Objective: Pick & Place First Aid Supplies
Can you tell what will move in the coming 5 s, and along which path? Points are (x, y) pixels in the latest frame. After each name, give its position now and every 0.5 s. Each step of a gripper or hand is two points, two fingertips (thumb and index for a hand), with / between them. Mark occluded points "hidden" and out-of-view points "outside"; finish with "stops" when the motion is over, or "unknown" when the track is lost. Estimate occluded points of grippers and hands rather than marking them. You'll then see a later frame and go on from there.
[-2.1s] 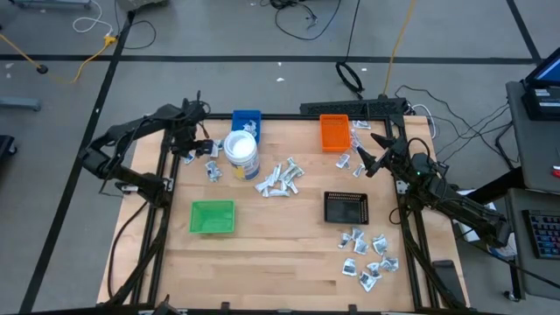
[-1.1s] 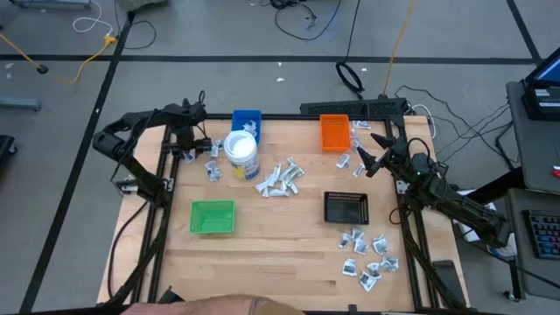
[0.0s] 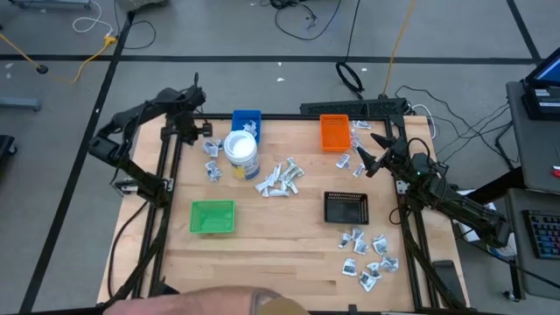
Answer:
small white sachet: (190, 143) (208, 135) (225, 128) (241, 122) (245, 126) stops
human hand: outside outside outside (204, 308)/(185, 293) (207, 306)/(189, 292) (199, 307)/(180, 292) (177, 311)/(157, 304) outside outside outside outside
robot's left gripper: (193, 146)/(193, 146) (204, 135)/(204, 135) (234, 119)/(234, 119) (244, 124)/(245, 124) (246, 127)/(249, 127) (238, 120)/(251, 119) (227, 123)/(242, 121) (210, 144)/(223, 140) (197, 167)/(210, 164) (201, 171)/(213, 169) (204, 174)/(214, 173)

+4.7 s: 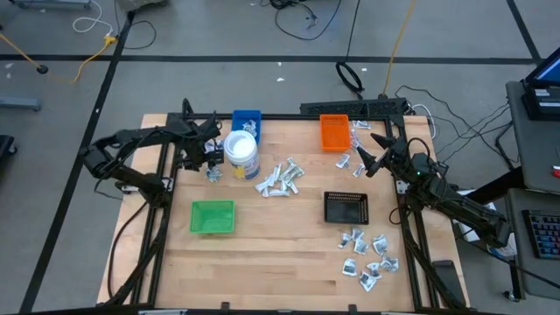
small white sachet: (214, 173) (213, 174) (210, 175) (208, 176) (201, 156) (209, 134) (233, 119) (244, 121) (248, 127) stops
human hand: outside outside outside outside outside outside (187, 309)/(166, 296) (207, 303)/(189, 288) (209, 304)/(192, 289) (194, 311)/(175, 296) outside
robot's left gripper: (200, 172)/(212, 171) (205, 175)/(214, 174) (205, 181)/(208, 181) (206, 177)/(206, 177) (198, 154)/(198, 154) (206, 134)/(206, 134) (235, 110)/(235, 110) (245, 123)/(246, 123) (243, 123)/(250, 124) (238, 119)/(249, 119) (221, 132)/(232, 131)

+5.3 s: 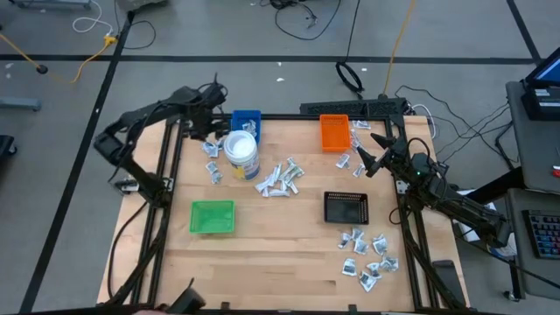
small white sachet: (213, 151) (213, 151) (212, 151) (211, 152) (207, 152) (200, 151) hidden hidden (242, 123) stops
human hand: outside outside outside outside outside outside outside (186, 313)/(162, 305) (207, 312)/(188, 298) (212, 312)/(194, 296) (202, 311)/(183, 295)
robot's left gripper: (207, 142)/(219, 141) (204, 148)/(217, 147) (208, 156)/(220, 155) (211, 156)/(218, 156) (213, 158)/(213, 158) (201, 155)/(202, 155) (216, 132)/(216, 132) (237, 115)/(237, 115) (244, 126)/(244, 126) (246, 129)/(247, 129) (241, 126)/(251, 127)

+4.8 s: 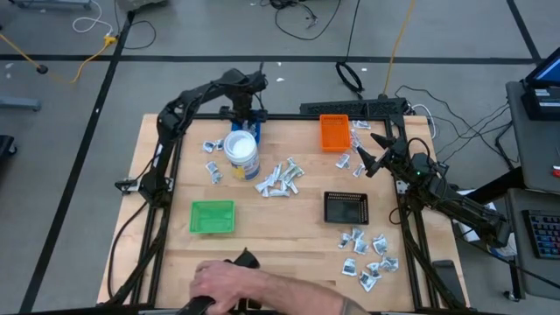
small white sachet: (212, 167) (212, 167) (212, 167) (212, 167) (212, 167) (212, 167) (211, 169) (209, 168) (207, 151) (213, 129) (233, 120)
human hand: (209, 312)/(191, 296) (191, 311)/(172, 295) (171, 313)/(147, 312) outside outside outside outside outside outside (164, 313)/(134, 312) (189, 312)/(167, 300)
robot's left gripper: (243, 129)/(250, 129) (236, 120)/(249, 120) (223, 123)/(236, 124) (204, 142)/(217, 142) (193, 160)/(206, 159) (200, 168)/(213, 165) (203, 171)/(215, 168) (209, 171)/(210, 171) (202, 152)/(203, 152) (208, 130)/(208, 130) (234, 119)/(234, 119)

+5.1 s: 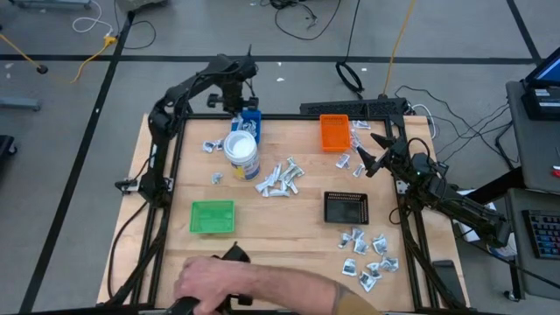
small white sachet: (237, 119) (246, 125) stops
small white sachet: (216, 178) (216, 178) (216, 178) (216, 178) (216, 178) (216, 178) (215, 178) (210, 178) (205, 179) (204, 165) (196, 144)
human hand: (195, 312)/(176, 297) (215, 309)/(198, 292) (213, 310)/(196, 293) (197, 310)/(178, 294) outside outside outside outside outside outside outside
robot's left gripper: (236, 118)/(236, 118) (245, 126)/(245, 126) (245, 127)/(249, 127) (233, 117)/(248, 118) (217, 129)/(234, 129) (203, 156)/(218, 154) (203, 169)/(218, 166) (203, 178)/(216, 177) (204, 177)/(208, 177) (204, 165)/(204, 165) (195, 143)/(195, 143)

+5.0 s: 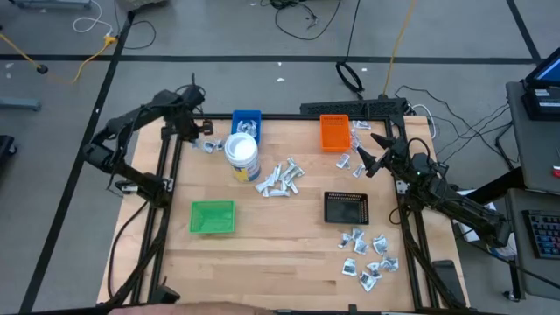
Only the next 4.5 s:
small white sachet: (196, 144) (207, 136) (225, 124) (239, 120) (244, 126) stops
human hand: outside (163, 313)/(134, 312) (186, 306)/(163, 296) (205, 306)/(186, 290) (209, 313)/(192, 297) (201, 313)/(184, 297) (176, 313)/(156, 300) outside outside outside
robot's left gripper: (195, 143)/(195, 143) (206, 135)/(206, 135) (230, 115)/(230, 115) (241, 116)/(241, 116) (247, 125)/(249, 125) (239, 122)/(249, 124) (222, 117)/(235, 122) (214, 126)/(227, 132) (214, 134)/(226, 138) (216, 137)/(228, 139)

